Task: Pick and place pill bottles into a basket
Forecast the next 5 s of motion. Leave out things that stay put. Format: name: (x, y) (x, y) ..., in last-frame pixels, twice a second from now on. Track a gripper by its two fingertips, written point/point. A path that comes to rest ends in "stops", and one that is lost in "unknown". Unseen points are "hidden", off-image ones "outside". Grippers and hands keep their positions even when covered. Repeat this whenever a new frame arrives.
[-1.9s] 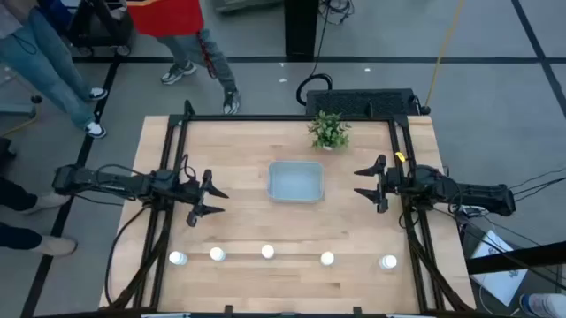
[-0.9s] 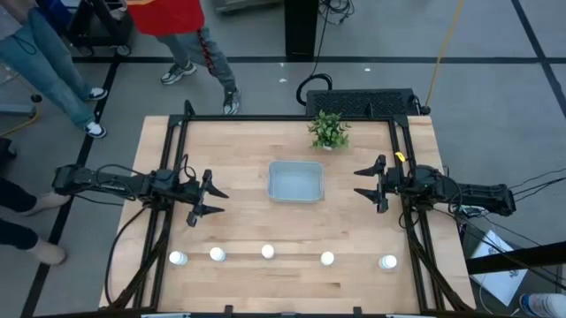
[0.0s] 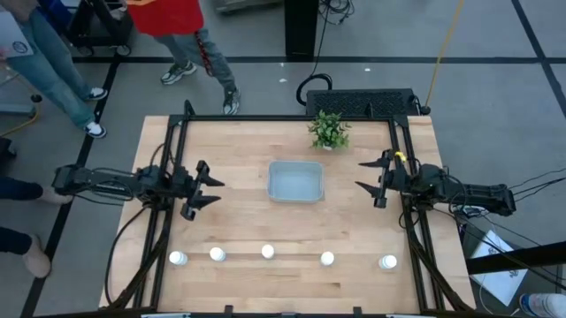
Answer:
robot's left gripper: (224, 185)/(220, 198) (221, 181)/(216, 194) (218, 171)/(214, 184) stops
robot's right gripper: (353, 183)/(356, 167) (362, 169)/(361, 159) (368, 181)/(362, 169) (346, 198)/(343, 184) (346, 216)/(349, 202) (366, 249)/(376, 237) (384, 258)/(397, 248) (385, 261)/(399, 252) (385, 263)/(399, 254) (384, 263)/(396, 255) (387, 263)/(395, 257)

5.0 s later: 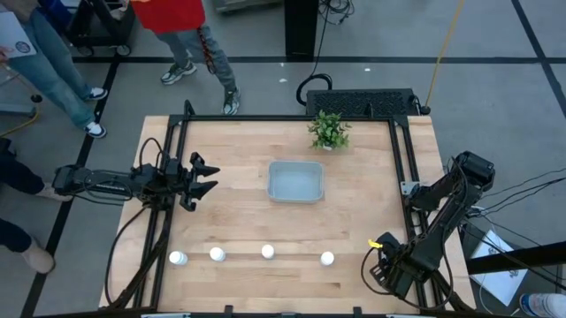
white pill bottle: (387, 261) hidden (362, 236) (345, 217) (328, 198) (317, 185) (297, 162) (295, 163) hidden hidden hidden
robot's right gripper: (387, 263)/(395, 257) (383, 258)/(390, 253) (362, 238)/(368, 232) (344, 220)/(349, 212) (335, 204)/(342, 196) (319, 191)/(325, 182) (301, 168)/(307, 159) (299, 166)/(303, 158) (304, 169)/(308, 162) (308, 173)/(312, 166) (308, 179)/(311, 173)

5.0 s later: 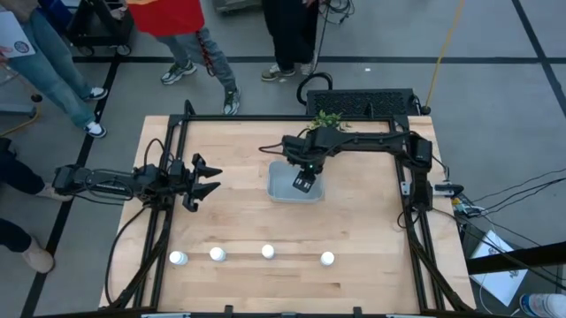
robot's left gripper: (222, 171)/(220, 183) (222, 172)/(221, 184) (222, 172)/(221, 184) (222, 172)/(221, 184) (223, 172)/(221, 184) (223, 172)/(221, 184) (223, 172)/(221, 184) (224, 173)/(222, 185) (227, 179)/(230, 196) (226, 207)/(228, 225) (217, 230)/(224, 246)
robot's right gripper: (308, 179)/(311, 173) (308, 179)/(312, 172) (312, 182)/(316, 175) (311, 184)/(316, 175) (312, 186)/(319, 174) (311, 177)/(318, 164) (305, 176)/(311, 160) (317, 197)/(319, 179) (329, 208)/(328, 189) (336, 215)/(332, 193) (336, 214)/(333, 193)

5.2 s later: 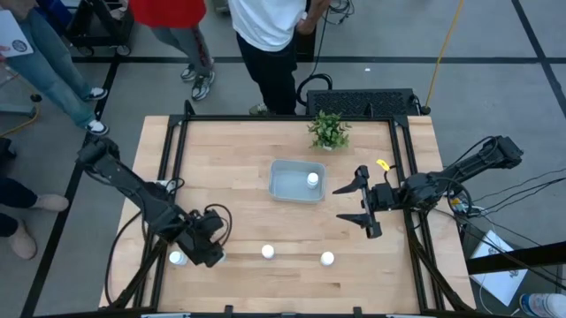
white pill bottle: (218, 254) (218, 254) (218, 254) (218, 254) (219, 251) (223, 244) (229, 227) (238, 197) (247, 167) (258, 157) (270, 160)
robot's left gripper: (215, 235)/(223, 250) (211, 243)/(221, 257) (213, 246)/(223, 261) (212, 247)/(222, 262) (214, 249)/(221, 259) (219, 244)/(224, 253) (228, 222)/(233, 230) (227, 183)/(233, 191) (240, 158)/(245, 167) (254, 138)/(258, 147) (275, 143)/(278, 152)

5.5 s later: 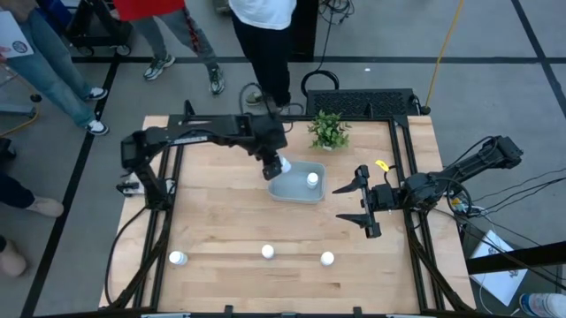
white pill bottle: (281, 163) hidden hidden hidden hidden hidden hidden hidden (279, 176) stops
robot's left gripper: (278, 157)/(281, 165) (280, 159)/(282, 167) (279, 167)/(280, 175) (278, 168)/(279, 177) (278, 169)/(279, 179) (277, 167)/(279, 179) (276, 152)/(278, 166) (258, 166)/(257, 184) (249, 197)/(246, 215) (243, 207)/(241, 225) (237, 204)/(236, 223)

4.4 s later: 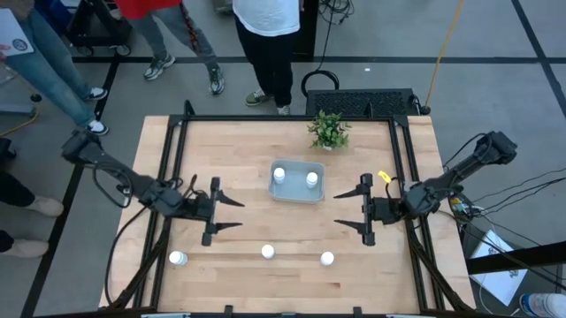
robot's right gripper: (334, 219)/(334, 198) (332, 220)/(334, 199) (321, 228)/(321, 206) (318, 240)/(319, 221) (324, 252)/(325, 233) (326, 259)/(328, 241) (327, 264)/(328, 246) (327, 265)/(328, 247) (327, 264)/(328, 249) (327, 261)/(327, 251) (322, 246)/(323, 236)

